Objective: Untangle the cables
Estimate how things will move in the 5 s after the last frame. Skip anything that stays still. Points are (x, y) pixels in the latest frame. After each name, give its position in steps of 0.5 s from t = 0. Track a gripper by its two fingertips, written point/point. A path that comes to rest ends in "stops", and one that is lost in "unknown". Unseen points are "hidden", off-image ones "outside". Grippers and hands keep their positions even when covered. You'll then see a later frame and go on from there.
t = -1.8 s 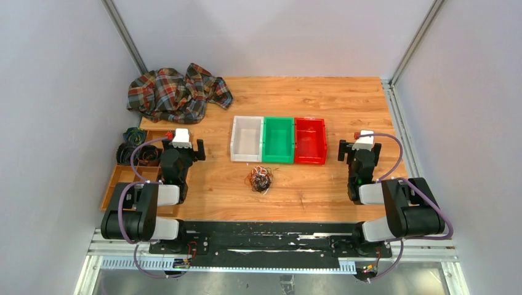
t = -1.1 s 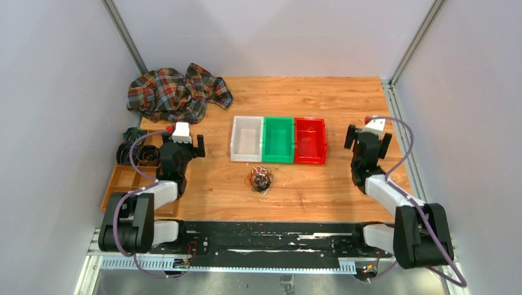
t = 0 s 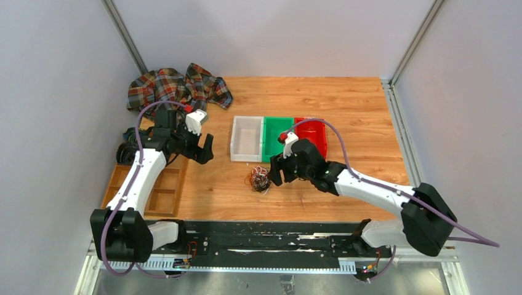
tangled cable bundle: (260, 179) (256, 180) (251, 181) (249, 185) (246, 189) (243, 186) (242, 182) (239, 182) (234, 180) (235, 178) (231, 169)
thin orange cable: (258, 176) (254, 177) (251, 178) (249, 180) (247, 183) (242, 177) (237, 169) (233, 168) (228, 165) (227, 159) (222, 153)
thin black cable: (261, 181) (256, 182) (251, 183) (248, 186) (246, 190) (243, 188) (244, 184) (240, 184) (235, 183) (235, 180) (231, 171)
robot's left gripper: (195, 146)/(213, 156) (197, 148)/(215, 158) (208, 151)/(222, 163) (226, 158)/(236, 172) (234, 164)/(241, 178) (231, 161)/(239, 177) (234, 155)/(241, 165) (240, 157)/(243, 163) (239, 157)/(239, 157) (239, 153)/(239, 153) (238, 149)/(238, 149)
robot's right gripper: (268, 176)/(281, 168) (261, 183)/(269, 175) (256, 182)/(256, 182) (248, 175)/(249, 175) (242, 173)/(242, 173) (237, 160)/(237, 160) (234, 145)/(234, 145) (230, 145)/(230, 145) (244, 158)/(246, 147) (244, 168)/(250, 153) (226, 161)/(230, 152)

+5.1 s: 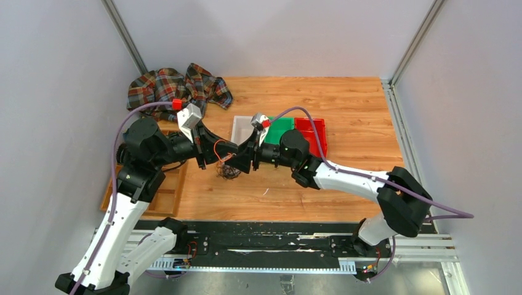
tangled cable bundle: (230, 168) (237, 181) (244, 187) stops
thin orange cable: (222, 152) (221, 146) (206, 125) (185, 107) (197, 126) (208, 141) (214, 139) (245, 129) (267, 123) (274, 125) (275, 132)
thin black cable: (231, 170) (237, 182) (243, 186) stops
robot's left gripper: (238, 148)/(238, 148) (235, 138)/(235, 138) (231, 117)/(231, 117) (207, 77)/(208, 77) (231, 110)/(231, 110) (233, 120)/(233, 120) (238, 119)/(238, 119) (264, 111)/(264, 111) (283, 104)/(283, 104) (292, 102)/(292, 102) (278, 119)/(279, 119)
robot's right gripper: (225, 161)/(229, 153) (233, 178)/(238, 172) (235, 184)/(241, 177) (237, 188)/(243, 182) (228, 156)/(237, 146) (217, 159)/(226, 151) (239, 149)/(249, 142) (291, 137)/(303, 136) (302, 139)/(315, 140) stops

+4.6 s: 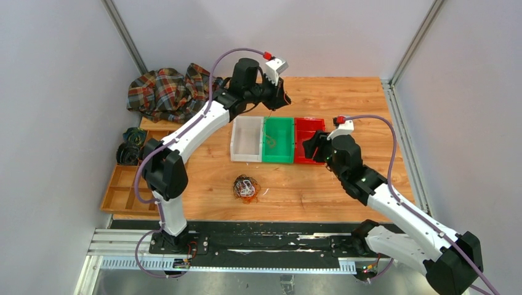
tangled cable bundle: (246, 188) (246, 188) (246, 188) (246, 188) (246, 188) (246, 188) (247, 188) (252, 186) (251, 190) (255, 187) (259, 185)
thin orange cable: (274, 127) (276, 134) (277, 142) (279, 148) stops
thin black cable: (245, 186) (245, 186) (245, 186) (245, 186) (245, 186) (245, 186) (245, 184) (250, 179) (250, 181) (254, 178) (257, 175)
robot's left gripper: (291, 102)/(291, 102) (275, 123)/(275, 124) (271, 117)/(275, 121) (268, 139)/(274, 152) (239, 169)/(242, 182) (239, 179)/(242, 184) (239, 176)/(239, 176) (243, 166)/(243, 166) (248, 167)/(248, 167) (252, 154)/(252, 154) (245, 123)/(245, 123)
robot's right gripper: (305, 142)/(317, 142) (306, 141)/(319, 142) (307, 143)/(320, 144) (306, 148)/(319, 149) (299, 156)/(311, 156) (294, 162)/(303, 161) (290, 160)/(298, 159) (259, 169)/(273, 159) (242, 164)/(256, 153) (236, 164)/(250, 155) (249, 176)/(261, 170)

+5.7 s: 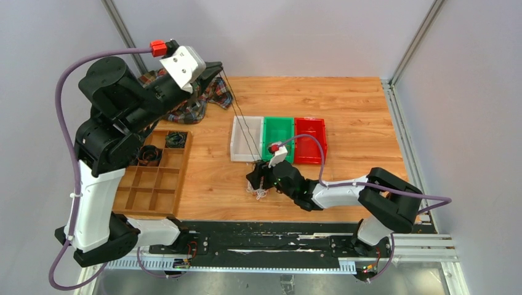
tangled cable bundle: (259, 185) (259, 182) (264, 187) (265, 187) (266, 187) (262, 190) (260, 192) (259, 191) (260, 189) (268, 185) (272, 183)
thin black cable: (258, 170) (263, 164) (263, 173) (266, 174) (268, 176) (254, 187) (248, 191) (247, 189) (252, 184) (272, 174) (282, 167)
robot's left gripper: (221, 63)/(221, 64) (211, 42)/(211, 42) (215, 82)/(215, 82) (202, 67)/(202, 67) (195, 61)/(195, 61) (217, 116)/(217, 116) (214, 121)/(214, 121) (210, 117)/(210, 117) (202, 130)/(202, 130) (192, 167)/(192, 167) (188, 173)/(186, 186)
robot's right gripper: (247, 176)/(260, 172) (249, 172)/(263, 167) (251, 169)/(265, 161) (255, 168)/(265, 163) (269, 160)/(280, 158) (269, 165)/(272, 164) (252, 180)/(261, 174) (247, 195)/(251, 191) (258, 183)/(258, 183) (295, 157)/(295, 157) (316, 142)/(316, 142)

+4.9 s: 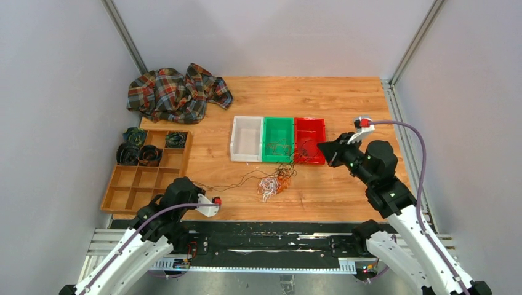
tangled cable bundle: (274, 183) (267, 183) (260, 183) (257, 182) (255, 181) (252, 182) (251, 181) (255, 187) (258, 189) (261, 190) (264, 192)
thin black cable: (286, 167) (271, 168) (256, 169) (251, 170) (247, 171) (243, 170) (243, 170) (248, 161) (207, 141) (163, 121) (127, 102)
robot's left gripper: (185, 178)/(185, 179) (203, 151)/(207, 178) (238, 142)/(244, 168) (243, 155)/(244, 163) (242, 153)/(242, 153) (238, 151)/(238, 151) (239, 155)/(239, 155) (243, 143)/(243, 143) (231, 106)/(231, 106) (190, 30)/(190, 30) outside
robot's right gripper: (318, 144)/(318, 143) (298, 141)/(298, 140) (256, 154)/(256, 153) (244, 158)/(244, 157) (248, 158)/(254, 150) (243, 164)/(254, 152) (240, 149)/(251, 141) (245, 164)/(253, 159) (257, 176)/(265, 172) (258, 182)/(269, 177) (262, 187)/(273, 182)

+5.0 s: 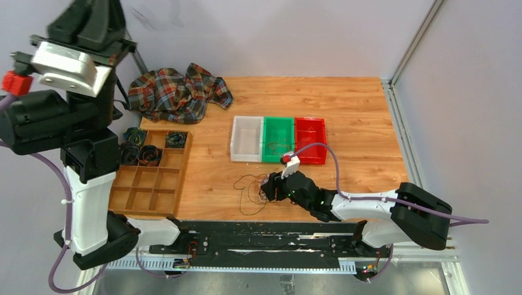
thin black cable: (122, 102) (166, 104) (210, 107) (240, 118) (241, 123) (247, 123) (247, 125) (246, 127) (247, 126) (250, 115) (252, 122)
robot's left gripper: outside outside (219, 64)/(219, 65) (237, 84)/(237, 85) (249, 87)/(250, 87) (250, 86)/(250, 87) (252, 85)/(252, 86) (255, 85)/(255, 85) (257, 78)/(257, 78) (259, 67)/(259, 67) (258, 102)/(258, 102)
robot's right gripper: (261, 186)/(271, 181) (261, 184)/(275, 178) (261, 164)/(276, 157) (265, 162)/(279, 156) (277, 160)/(291, 156) (282, 163)/(295, 160) (287, 161)/(301, 159) stops

